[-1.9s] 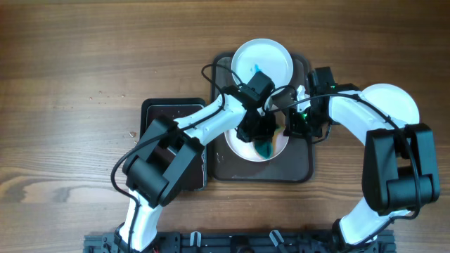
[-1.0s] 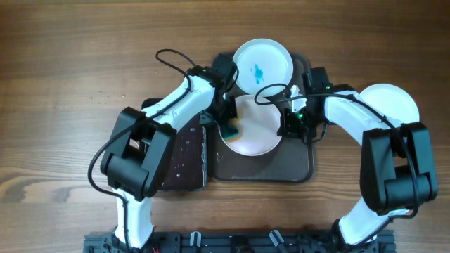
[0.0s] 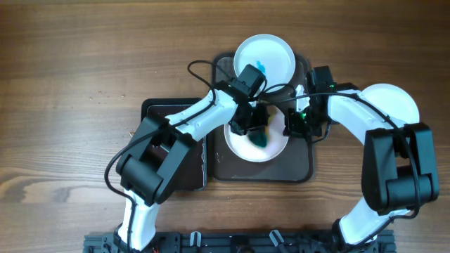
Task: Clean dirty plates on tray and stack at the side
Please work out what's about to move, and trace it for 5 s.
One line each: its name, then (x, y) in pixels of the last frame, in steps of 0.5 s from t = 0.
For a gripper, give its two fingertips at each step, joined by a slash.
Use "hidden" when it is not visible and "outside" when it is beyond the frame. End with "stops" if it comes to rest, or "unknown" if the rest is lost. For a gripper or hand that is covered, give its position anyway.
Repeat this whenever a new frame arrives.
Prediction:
green and yellow sponge: (259, 131) (231, 134) (202, 137) (174, 139) (173, 136) (173, 136) (173, 136) hidden hidden (173, 136) (173, 136)
pale pink plate: (257, 131) (258, 131) (259, 131) (260, 131) (231, 126) (187, 117) (184, 112) (183, 114) (181, 114) (180, 113) (181, 110)
robot's left gripper: (263, 132)/(263, 132) (221, 122)/(222, 122) (171, 135)/(172, 135) (166, 134)/(184, 127) (147, 121)/(181, 109) (104, 136)/(140, 114) (72, 156)/(97, 121) stops
robot's right gripper: (285, 134)/(286, 134) (285, 135)/(285, 135) (285, 134)/(285, 135) (290, 136)/(291, 136) (260, 119)/(260, 119) (222, 107)/(223, 107) (218, 100)/(219, 100) (208, 102)/(208, 102) (197, 103)/(198, 102) (196, 103)/(196, 103) (195, 99)/(195, 99)

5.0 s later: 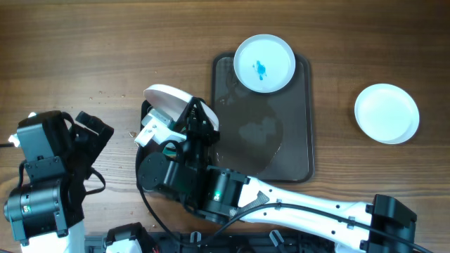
pale pink plate: (181, 110) (182, 110) (178, 111) (177, 111) (177, 114) (201, 112) (306, 65) (376, 100) (387, 113) stops
robot's right gripper: (195, 99)/(195, 99) (194, 99)/(195, 99) (190, 101)/(191, 101) (190, 101)/(190, 101) (191, 102)/(191, 102) (216, 103)/(216, 103) (364, 83)/(364, 83) (414, 127)/(414, 128) (400, 98)/(409, 111) (295, 67)/(313, 67) (281, 61)/(299, 60)

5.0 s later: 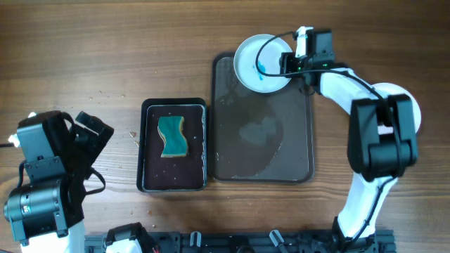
pale blue plate: (264, 63) (258, 71) (270, 99) (258, 127) (255, 131) stops
robot's left gripper: (73, 156)/(98, 121) (73, 156)/(98, 121) (73, 156)/(98, 121) (80, 156)/(104, 121) (129, 144)/(154, 126) (153, 136)/(179, 123) (172, 130)/(173, 130) (157, 136)/(179, 128) (178, 153)/(181, 152) (170, 150)/(187, 145) (170, 143)/(186, 137)
robot's right gripper: (281, 61)/(299, 60) (287, 73)/(287, 73) (305, 103)/(305, 103) (280, 132)/(290, 139) (288, 127)/(299, 129) (289, 131)/(300, 132) stops

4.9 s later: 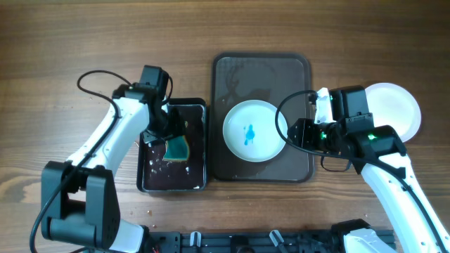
green and yellow sponge: (176, 142) (177, 144) (175, 136) (178, 138) (178, 138) (209, 124) (239, 116) (254, 132) (244, 134) (261, 131) (246, 127)
robot's left gripper: (167, 140)/(185, 134) (176, 147)/(176, 147) (174, 137)/(174, 136) (177, 139)/(177, 139) (177, 138)/(177, 138) (193, 109)/(193, 109) (239, 120)/(240, 120) (259, 133)/(259, 133) (235, 134)/(235, 134) (274, 137)/(274, 137) (243, 134)/(243, 134)
robot's right gripper: (289, 132)/(301, 133) (289, 132)/(301, 133) (288, 132)/(302, 133) (288, 132)/(301, 133) (287, 133)/(298, 134) (285, 135)/(295, 136) (283, 133)/(283, 133) stops

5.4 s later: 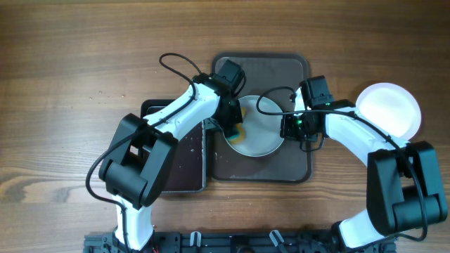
green and yellow sponge: (235, 124) (240, 116) (261, 124) (262, 131) (236, 125) (222, 127) (214, 131) (215, 132) (215, 133) (192, 124) (174, 140)
robot's left gripper: (229, 126)/(229, 126) (239, 115)/(240, 115) (264, 123)/(264, 123) (266, 132)/(266, 132) (231, 126)/(231, 126) (183, 109)/(183, 109) (184, 128)/(186, 127) (206, 127)/(227, 129) (214, 132)/(214, 132) (190, 121)/(190, 121) (172, 137)/(174, 137)

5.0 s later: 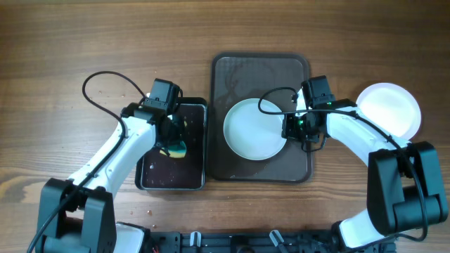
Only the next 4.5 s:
pale blue plate: (255, 129) (255, 129) (261, 131) (238, 117) (199, 121) (196, 120) (194, 117) (189, 117) (191, 116) (193, 115)
robot's left gripper: (172, 137)/(174, 137) (169, 138)/(183, 134) (154, 135)/(175, 127) (124, 137)/(152, 119) (119, 137)/(149, 118) (109, 142)/(136, 118) (99, 147)/(123, 119) stops
robot's right gripper: (284, 134)/(285, 134) (284, 132)/(284, 132) (294, 131)/(294, 131) (273, 111)/(273, 111) (231, 108)/(231, 108) (227, 107)/(227, 107) (225, 106)/(225, 105) (217, 108)/(217, 108) stops

